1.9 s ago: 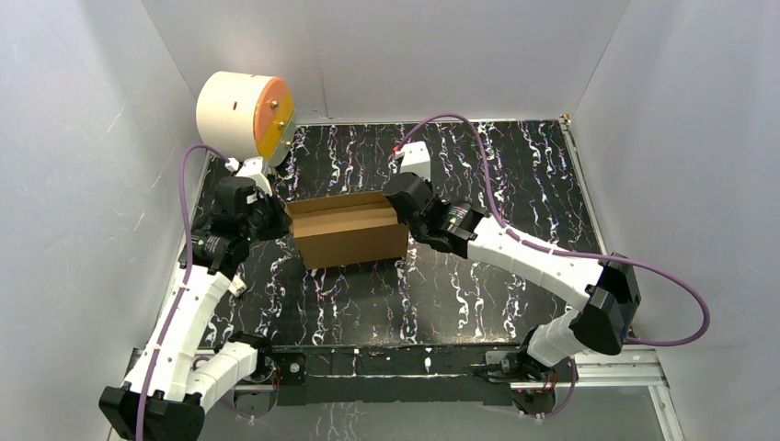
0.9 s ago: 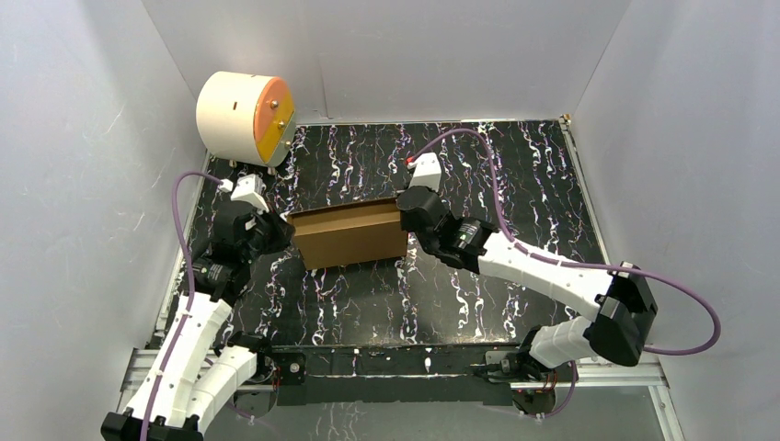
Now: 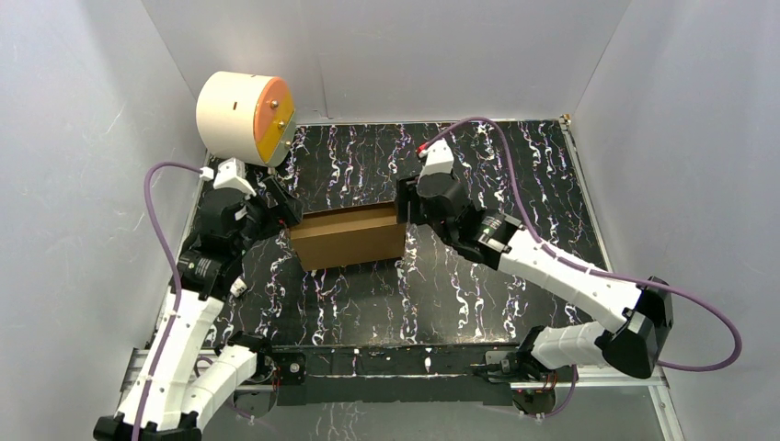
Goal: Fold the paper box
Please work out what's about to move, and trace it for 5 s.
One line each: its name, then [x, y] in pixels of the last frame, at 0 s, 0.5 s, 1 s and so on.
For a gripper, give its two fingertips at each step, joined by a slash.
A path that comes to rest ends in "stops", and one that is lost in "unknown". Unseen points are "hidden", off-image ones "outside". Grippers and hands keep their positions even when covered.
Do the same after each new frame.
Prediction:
brown cardboard box: [349, 236] [349, 236] [349, 236] [353, 234] [363, 231] [370, 229] [369, 229] stops
robot's left gripper: [270, 214]/[300, 201] [275, 212]/[299, 203] [284, 227]/[300, 219] [292, 234]/[306, 224] [312, 218]/[322, 211] [313, 221]/[320, 214] [310, 225]/[315, 219] stops
robot's right gripper: [397, 199]/[423, 193] [397, 192]/[418, 188] [396, 205]/[416, 202] [398, 209]/[415, 207] [417, 207]/[429, 205] [420, 211]/[428, 208] [419, 210]/[427, 207] [419, 211]/[426, 209] [419, 212]/[426, 210] [416, 211]/[422, 209] [414, 203]/[420, 201]

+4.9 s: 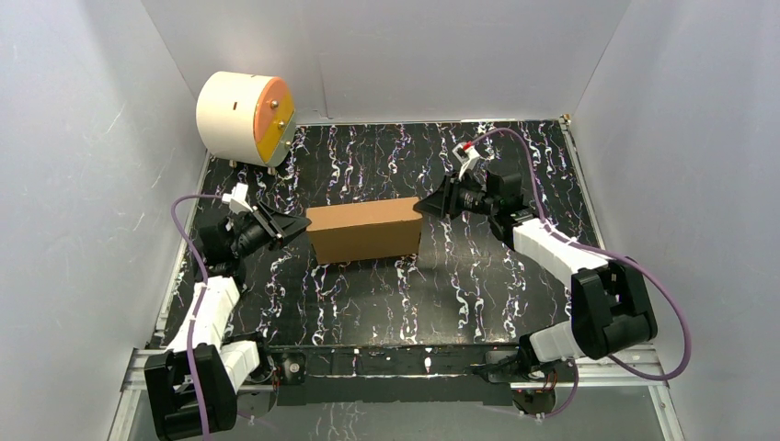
robot's left gripper: [307, 227]/[310, 223] [312, 218]/[314, 214] [312, 218]/[314, 214] [312, 219]/[315, 214] [310, 222]/[312, 218] [307, 220]/[309, 216] [281, 209]/[294, 196] [317, 191]/[345, 200] [354, 188]/[375, 214] [363, 196]/[380, 223] [376, 205]/[386, 227]
robot's right gripper: [414, 207]/[420, 204] [416, 196]/[425, 194] [421, 208]/[431, 207] [424, 213]/[428, 211] [423, 211]/[427, 208] [422, 207]/[425, 204] [422, 204]/[436, 199] [441, 211]/[463, 194] [458, 225]/[485, 202] stops

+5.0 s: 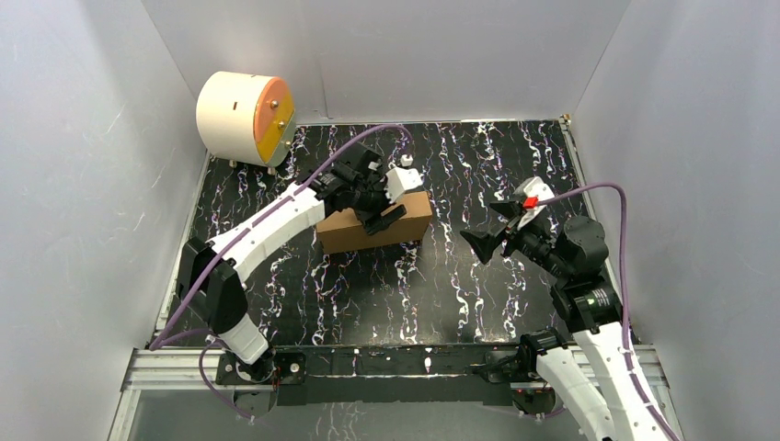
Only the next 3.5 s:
robot's left gripper: [377, 203]/[386, 227] [390, 198]/[395, 222] [395, 215]/[401, 250] [380, 202]/[403, 233] [299, 193]/[335, 194] [232, 217]/[270, 205] [232, 220]/[269, 213] [228, 218]/[266, 210]
robot's right gripper: [461, 228]/[490, 203] [476, 228]/[510, 205] [482, 226]/[518, 206] [485, 225]/[522, 206] [490, 222]/[528, 207] [506, 219]/[547, 210] stops

